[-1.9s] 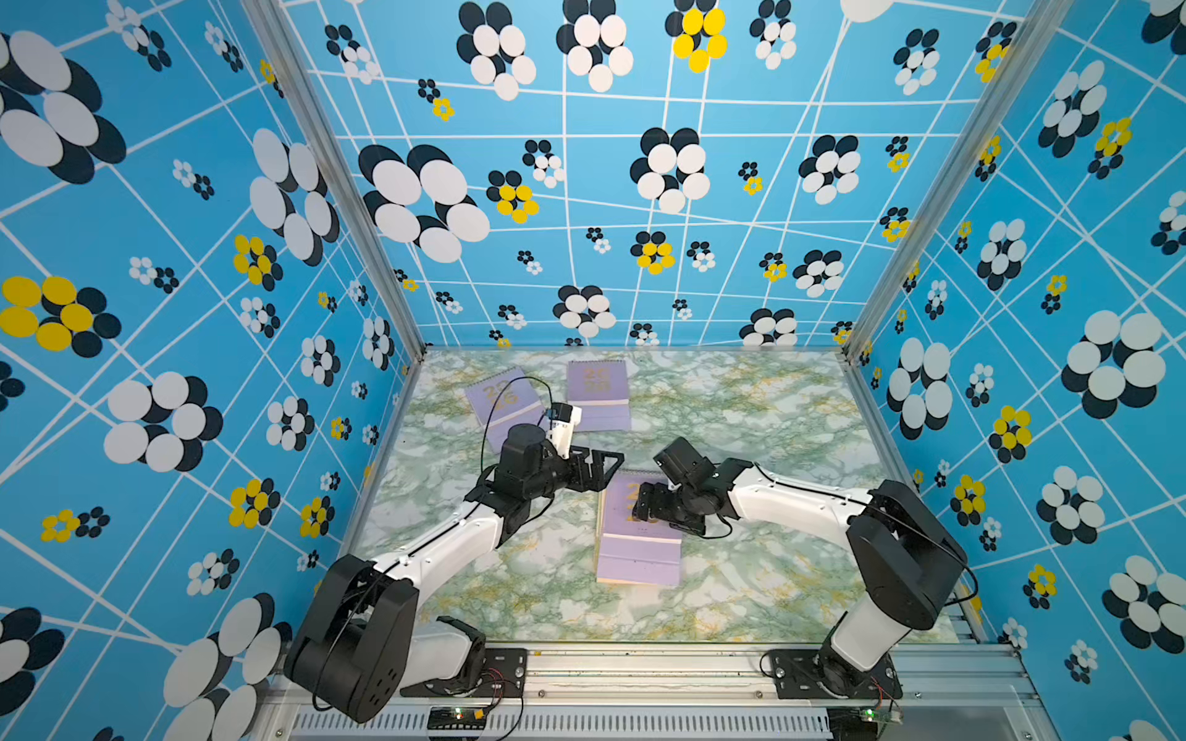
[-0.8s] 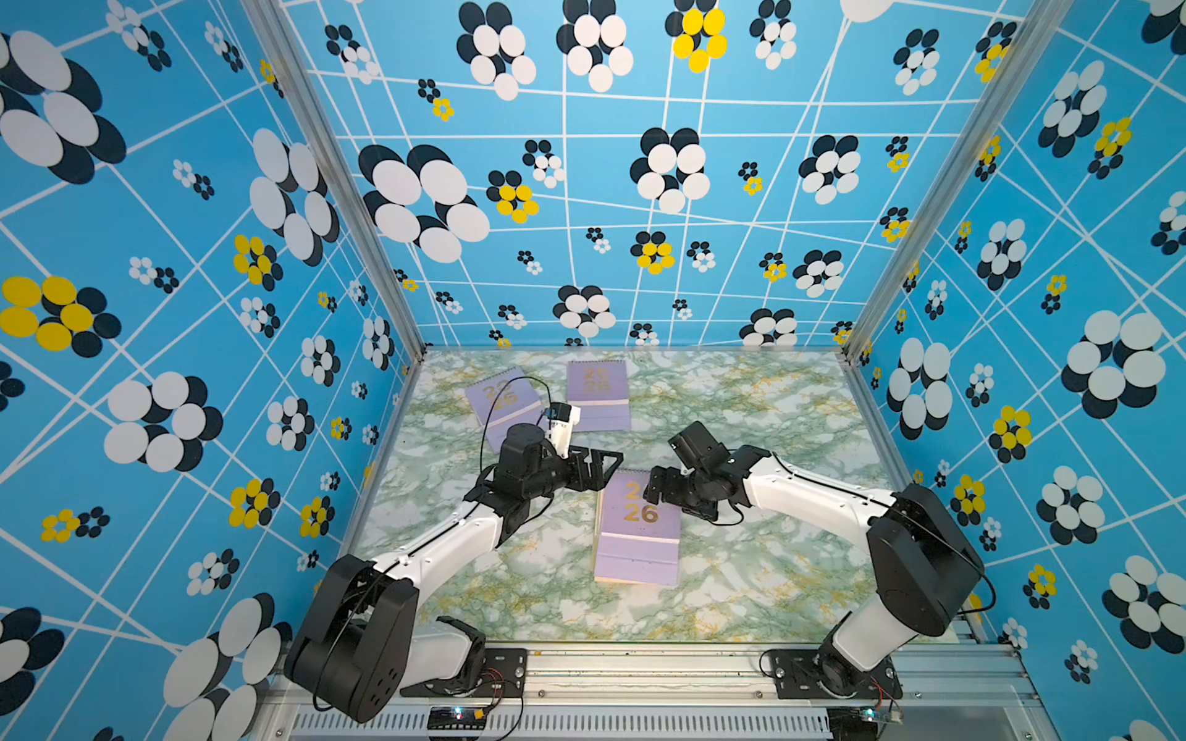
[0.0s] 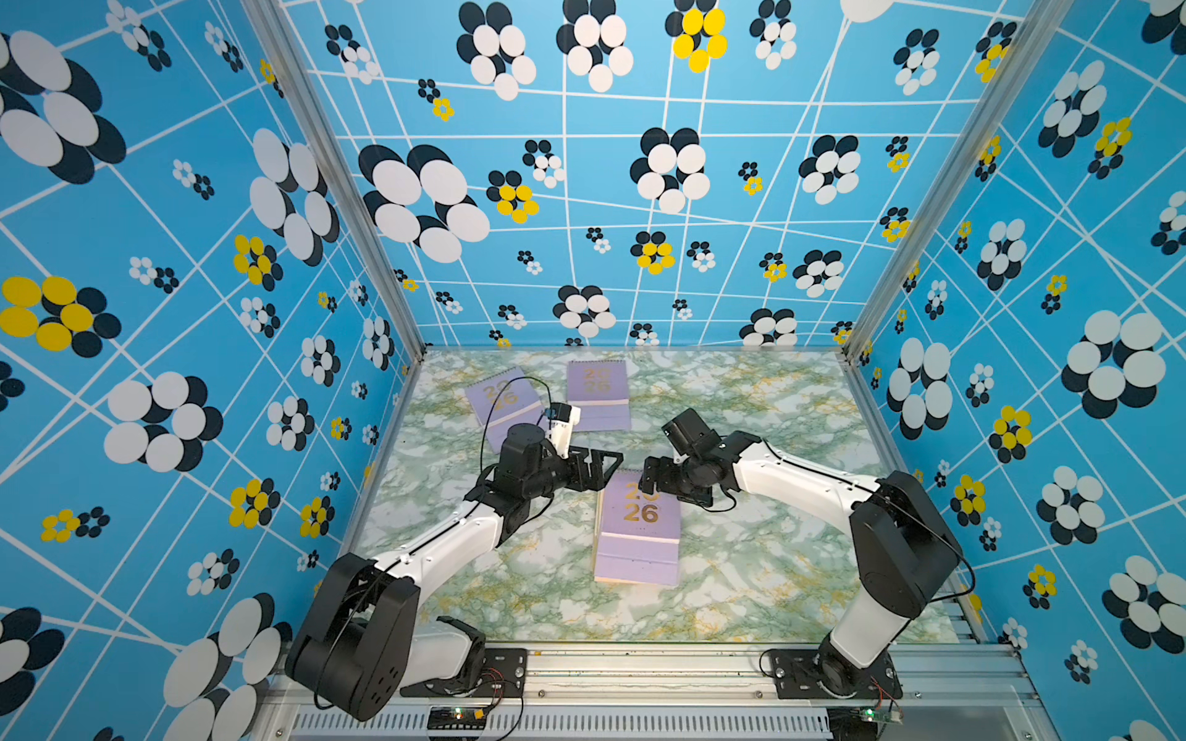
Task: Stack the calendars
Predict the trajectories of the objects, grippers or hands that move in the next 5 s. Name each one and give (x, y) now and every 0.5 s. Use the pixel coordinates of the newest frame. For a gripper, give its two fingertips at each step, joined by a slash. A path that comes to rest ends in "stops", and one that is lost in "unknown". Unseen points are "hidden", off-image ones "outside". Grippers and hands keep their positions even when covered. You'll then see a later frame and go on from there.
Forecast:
robot's left gripper: (589, 452)/(621, 458) (589, 454)/(621, 459) (589, 454)/(622, 459) (592, 468)/(624, 468) (598, 484)/(630, 484) (596, 488)/(629, 488) (598, 487)/(631, 487) (599, 485)/(632, 485) (593, 482)/(627, 481) (570, 459)/(605, 455) (567, 458)/(602, 453)
robot's right gripper: (641, 486)/(681, 496) (636, 483)/(677, 493) (635, 484)/(676, 493) (644, 515)/(687, 521) (643, 531)/(687, 536) (637, 537)/(681, 541) (635, 534)/(678, 539) (632, 535)/(676, 539) (642, 522)/(687, 528) (641, 503)/(685, 509) (635, 498)/(678, 503)

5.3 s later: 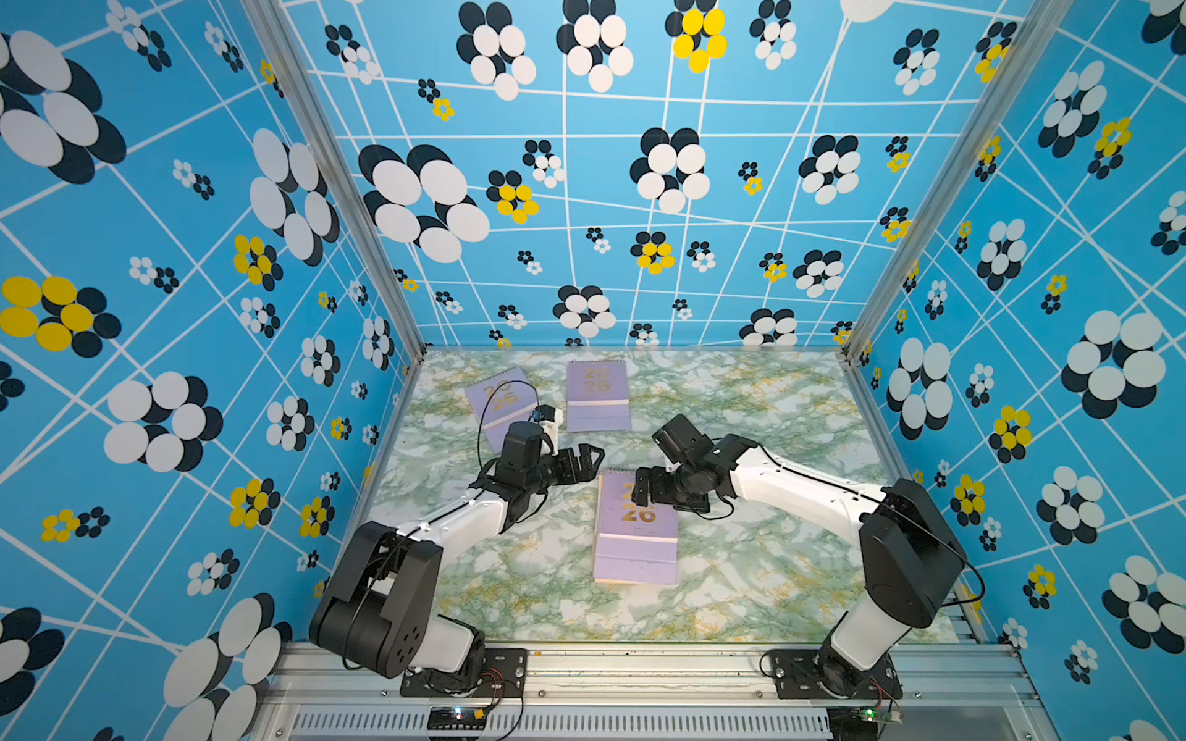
robot's left gripper: (568, 457)/(603, 453) (567, 457)/(602, 453) (567, 458)/(602, 453) (566, 457)/(602, 452) (567, 456)/(602, 452) (564, 423)/(599, 417) (558, 399)/(594, 391) (559, 396)/(594, 387) (561, 398)/(595, 388) (570, 395)/(600, 383) (574, 395)/(604, 383)
robot's right gripper: (634, 498)/(677, 504) (634, 495)/(677, 501) (637, 495)/(680, 500) (632, 490)/(675, 495) (632, 490)/(675, 496) (644, 437)/(685, 444) (625, 403)/(661, 408) (611, 392)/(645, 396) (609, 401)/(642, 406) stops

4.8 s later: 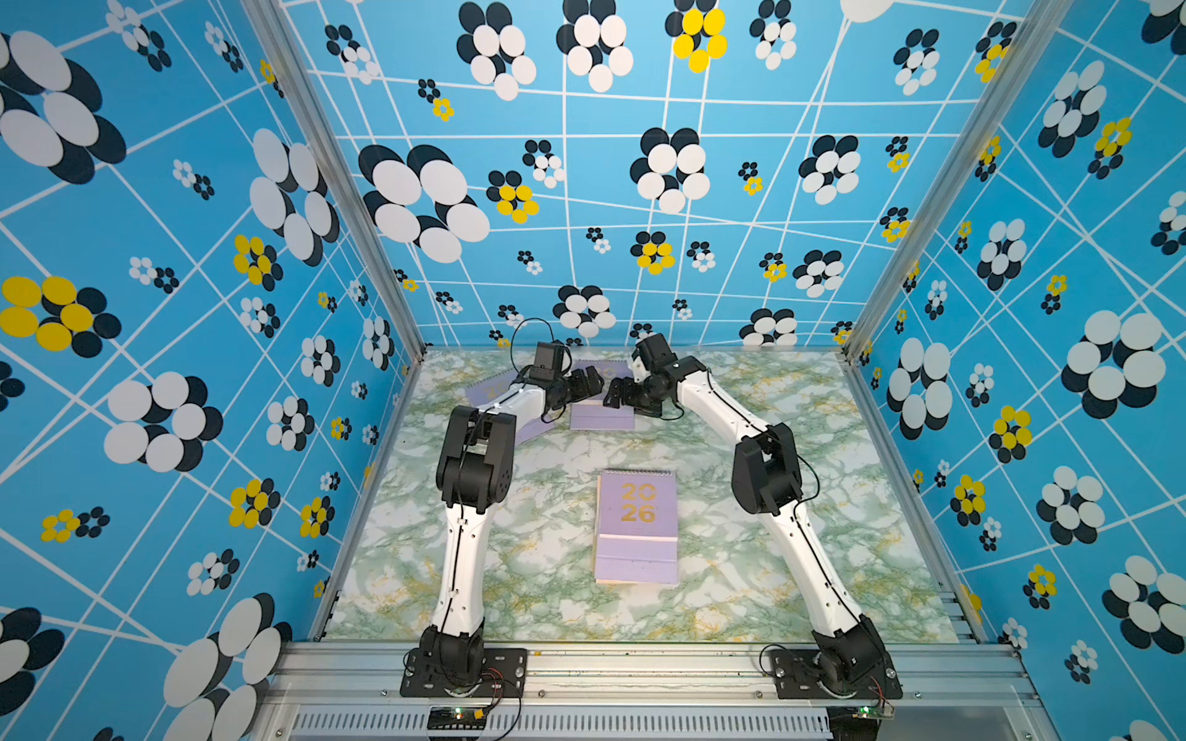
robot's left gripper: (574, 395)/(604, 383) (575, 400)/(605, 388) (581, 414)/(610, 402) (580, 419)/(612, 409) (580, 416)/(612, 408) stops
robot's right gripper: (605, 403)/(633, 410) (608, 404)/(636, 412) (614, 418)/(643, 425) (627, 413)/(656, 422) (623, 396)/(651, 403) (622, 408)/(649, 415) (618, 411)/(644, 419) (618, 402)/(642, 410) (616, 396)/(636, 404) (620, 397)/(631, 401) (623, 396)/(627, 398)

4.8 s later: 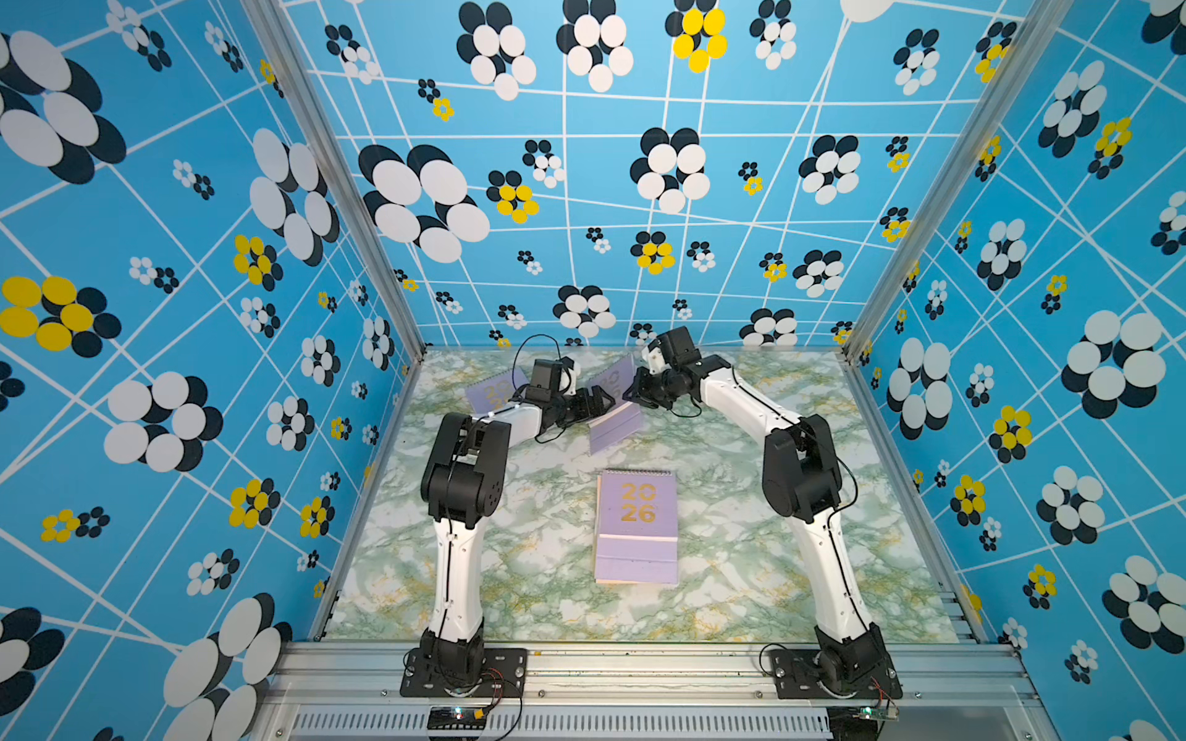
purple 2026 calendar: (612, 404) (613, 393) (645, 384) (647, 458) (642, 483) (639, 497) (637, 502) (635, 509) stops
robot's left gripper: (588, 412)/(615, 402) (577, 412)/(603, 401) (558, 395)/(587, 388) (577, 412)/(608, 413) (579, 441)/(611, 446) (580, 447)/(611, 452) (581, 448)/(612, 454) (581, 450)/(613, 456) (583, 450)/(614, 456) stops
robot's right gripper: (623, 396)/(627, 398) (625, 389)/(628, 390) (660, 372)/(664, 374) (665, 452)/(668, 454) (653, 487)/(656, 489) (656, 494)/(659, 496) (655, 495)/(658, 497) (654, 503)/(657, 505) stops

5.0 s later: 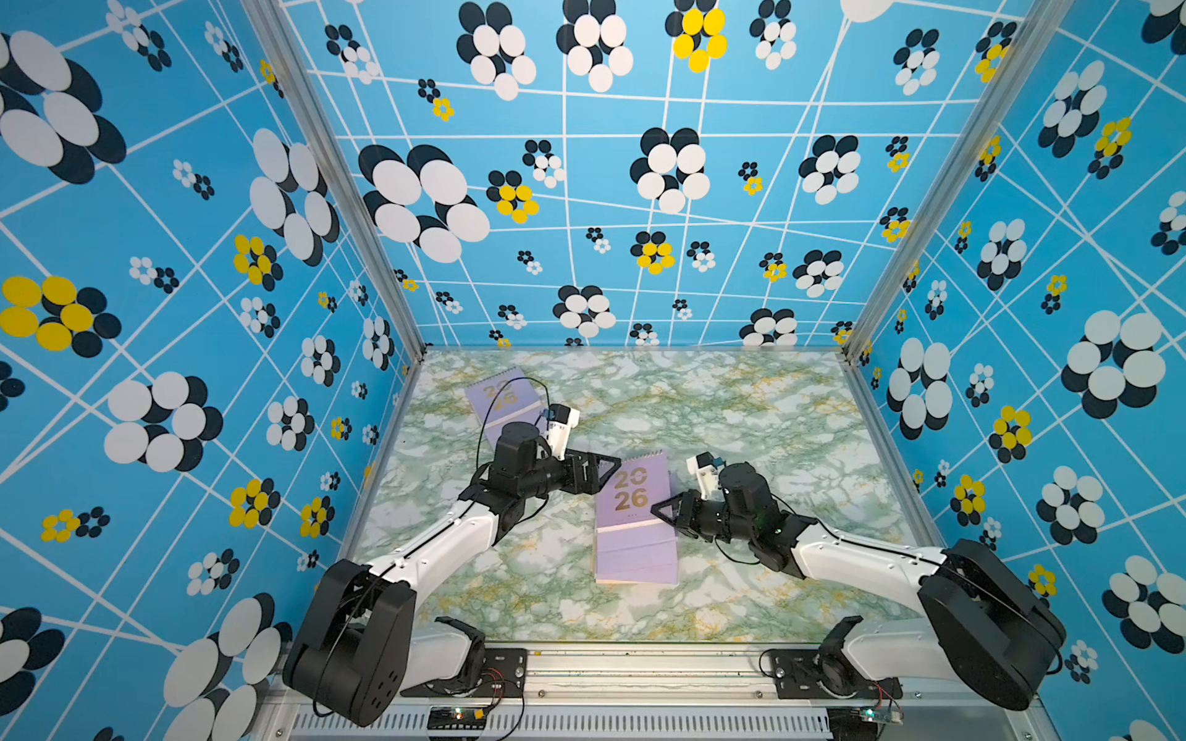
robot's left gripper: (589, 457)/(620, 463) (590, 458)/(621, 464) (591, 457)/(621, 464) (582, 469)/(617, 474) (584, 490)/(621, 495) (588, 499)/(627, 504) (591, 500)/(631, 505) stops
robot's right gripper: (652, 509)/(656, 512) (655, 514)/(663, 519) (660, 518)/(672, 525) (667, 505)/(690, 515) (669, 510)/(697, 521) (667, 514)/(696, 525) (663, 513)/(691, 524) (654, 511)/(682, 521) (647, 511)/(675, 521) stops

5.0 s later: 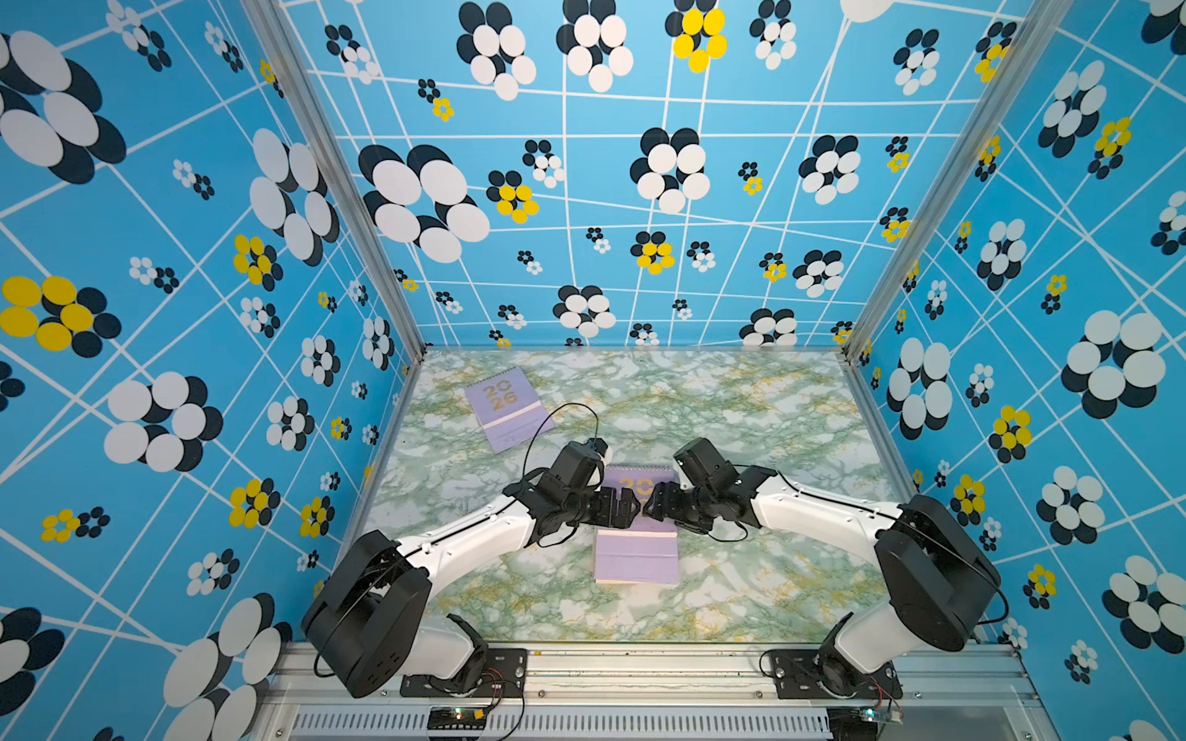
robot's left gripper: (598, 504)/(639, 508) (597, 499)/(639, 505) (567, 468)/(609, 469) (538, 444)/(580, 440) (535, 443)/(577, 439) (502, 438)/(544, 427) (460, 424)/(499, 405) (462, 399)/(498, 381) (463, 405)/(499, 387) (467, 407)/(501, 390) (482, 403)/(517, 389)
robot's right gripper: (644, 511)/(672, 521) (644, 511)/(673, 519) (653, 510)/(691, 520) (640, 522)/(681, 530) (635, 523)/(677, 530) (642, 470)/(685, 475) (594, 420)/(633, 415) (586, 421)/(622, 415) (581, 424)/(616, 418) (581, 421)/(615, 416) (580, 402)/(611, 402)

